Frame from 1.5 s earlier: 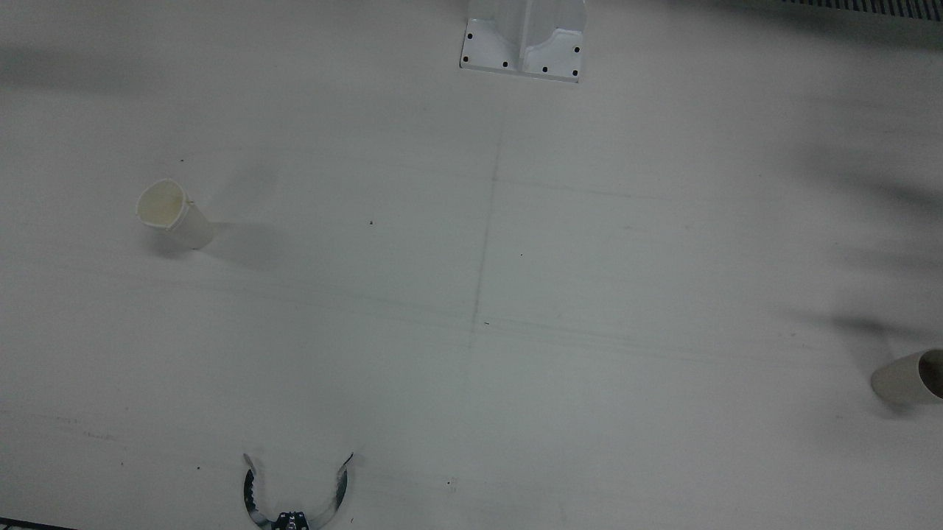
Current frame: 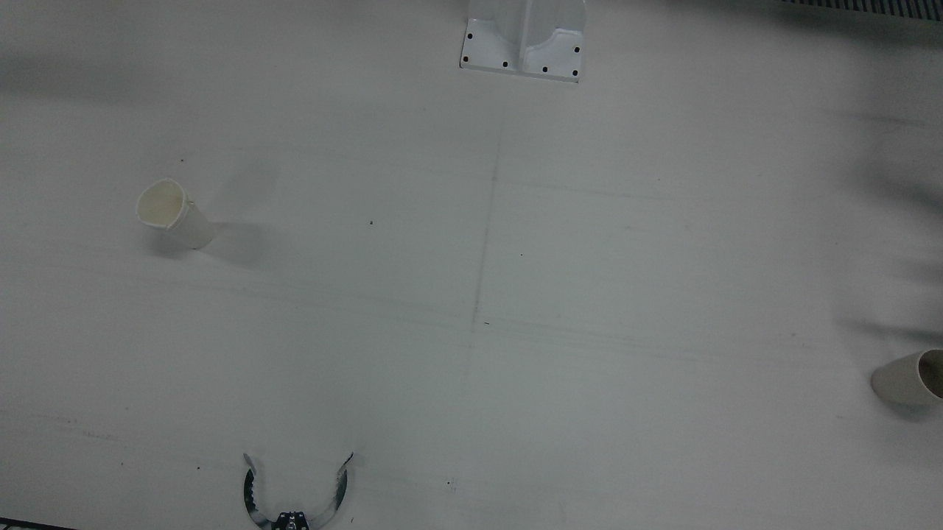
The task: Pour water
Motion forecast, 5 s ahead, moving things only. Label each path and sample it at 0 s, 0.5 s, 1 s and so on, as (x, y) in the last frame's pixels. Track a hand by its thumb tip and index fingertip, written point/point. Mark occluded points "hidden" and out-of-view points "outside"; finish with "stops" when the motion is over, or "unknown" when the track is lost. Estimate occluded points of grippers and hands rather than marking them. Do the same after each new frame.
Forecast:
right robot hand: outside outside outside outside outside (919, 326)/(941, 442) (894, 336)/(940, 447) (888, 339)/(928, 439) (887, 341)/(914, 429) (886, 341)/(904, 413) (887, 333)/(907, 387)

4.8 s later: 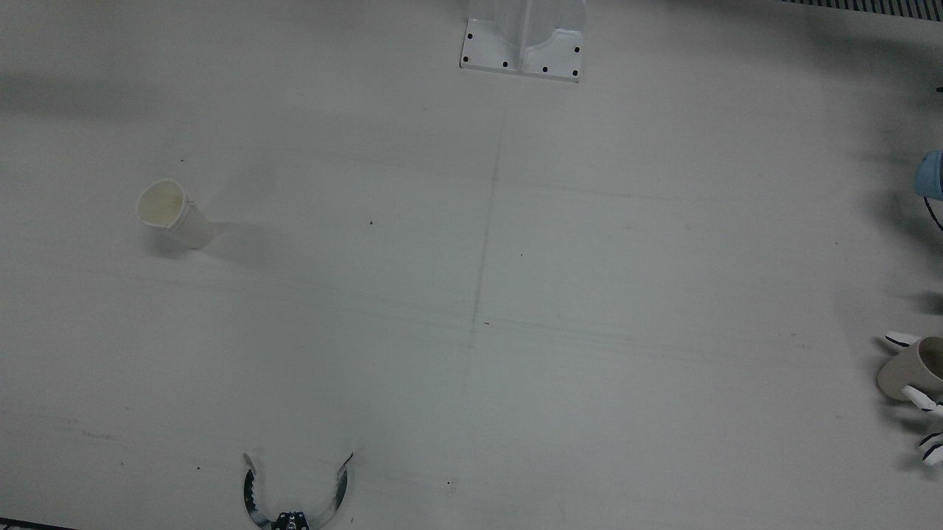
grey-beige cup: (918, 370) (925, 359) (932, 349) (939, 340) (940, 342) hidden hidden hidden hidden hidden hidden
left robot hand: outside outside outside outside outside outside outside (89, 196)/(11, 294) (131, 193)/(42, 294) (172, 191)/(72, 294) (184, 188)/(84, 291)
right robot hand: (886, 336)/(905, 390) (891, 327)/(914, 380) (896, 318)/(922, 369) (901, 311)/(930, 361) (904, 310)/(933, 361) (910, 309)/(936, 361) (915, 308)/(940, 362) stops

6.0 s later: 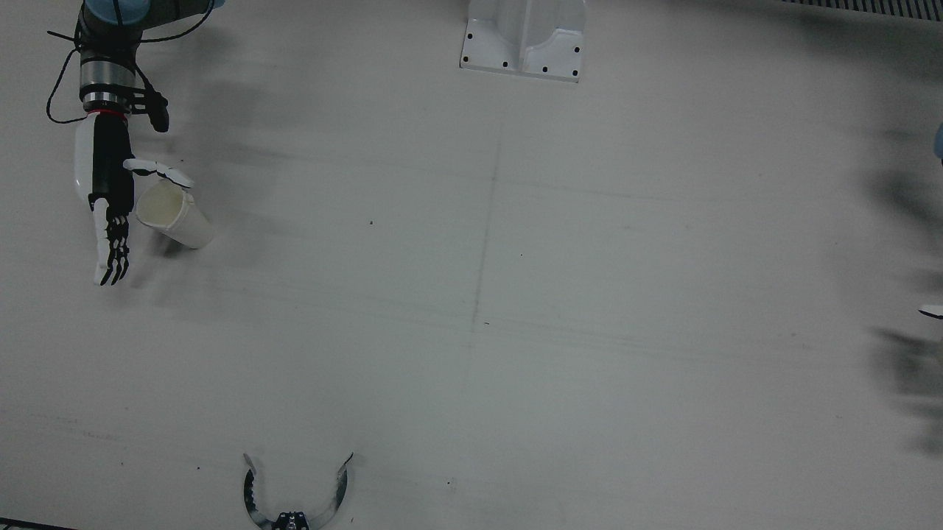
white paper cup: (175, 215) (175, 215) (175, 215) (175, 215) (175, 215) (179, 213) (183, 211) (170, 203) (147, 192) (86, 199) (24, 208)
grey-beige cup: hidden hidden hidden hidden hidden hidden hidden hidden (940, 342) (873, 339) (804, 336)
left robot hand: (192, 184)/(99, 283) (199, 183)/(112, 283) (202, 187)/(121, 280) (204, 192)/(129, 276) (206, 197)/(137, 272) (211, 200)/(164, 263) (216, 202)/(191, 253) (204, 202)/(189, 239) (181, 200)/(169, 223) (120, 207)/(95, 227) (59, 214)/(18, 232)
right robot hand: (919, 309)/(941, 362) (917, 310)/(941, 363) (917, 311)/(941, 364) (918, 311)/(941, 364) (919, 311)/(941, 364) (920, 310)/(941, 363) (921, 309)/(941, 362) (917, 309)/(941, 360) (911, 308)/(940, 356) (838, 306)/(853, 353) (764, 305)/(763, 349)

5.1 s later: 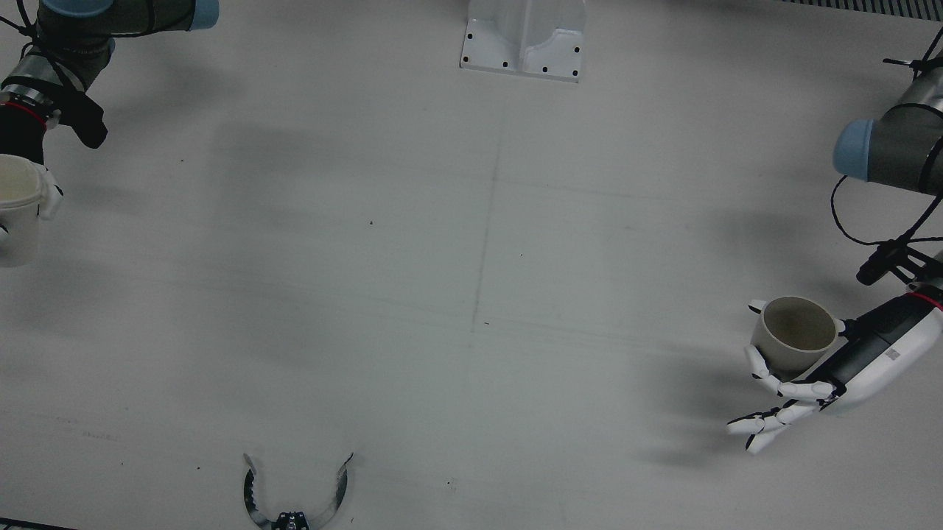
white paper cup: (13, 209) (48, 213) (87, 212) (166, 176) (245, 139) (316, 110) (369, 104) (423, 98) (309, 126) (179, 158) (125, 173)
grey-beige cup: (793, 336) (705, 293) (622, 253) (583, 234) (544, 215) (514, 200) (505, 193) (497, 186) (612, 239) (739, 299) hidden
left robot hand: (49, 215)/(6, 233) (89, 224)/(52, 241) (133, 227)/(103, 244) (208, 186)/(192, 205) (282, 145)/(281, 166) (350, 113)/(361, 137) (400, 108)/(415, 135) (451, 103)/(470, 134) (341, 135)/(341, 158) (216, 170)/(194, 185) (164, 187)/(133, 199)
right robot hand: (751, 305)/(748, 349) (699, 274)/(665, 304) (648, 245)/(587, 261) (608, 224)/(549, 241) (568, 204)/(512, 221) (537, 187)/(483, 204) (529, 181)/(475, 198) (521, 176)/(468, 192) (611, 226)/(576, 247) (712, 282)/(696, 309) outside

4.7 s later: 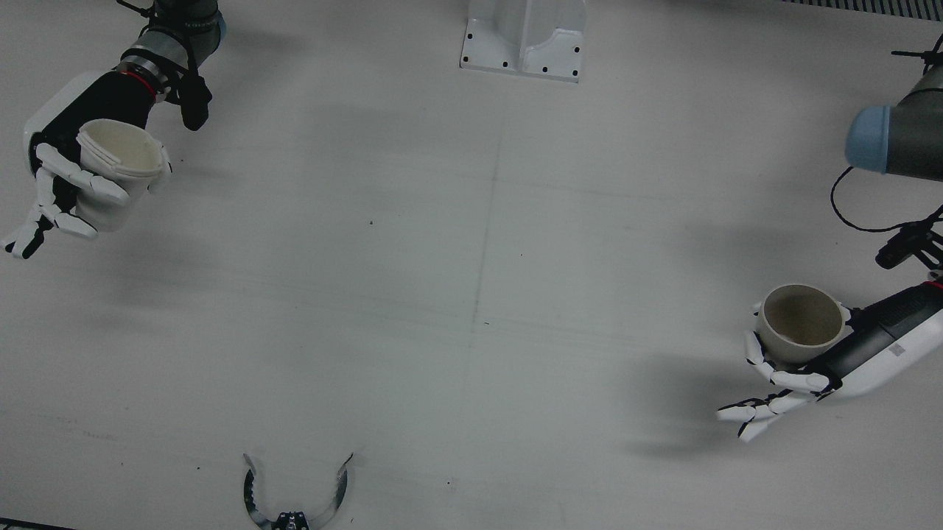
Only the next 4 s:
white paper cup: (119, 172) (129, 173) (139, 174) (145, 174) (148, 175) stops
grey-beige cup: (797, 325) hidden hidden hidden hidden hidden hidden hidden (934, 405)
left robot hand: (159, 185)/(127, 197) (168, 187)/(139, 200) (177, 189)/(150, 202) (181, 191)/(157, 204) (184, 192)/(160, 205) stops

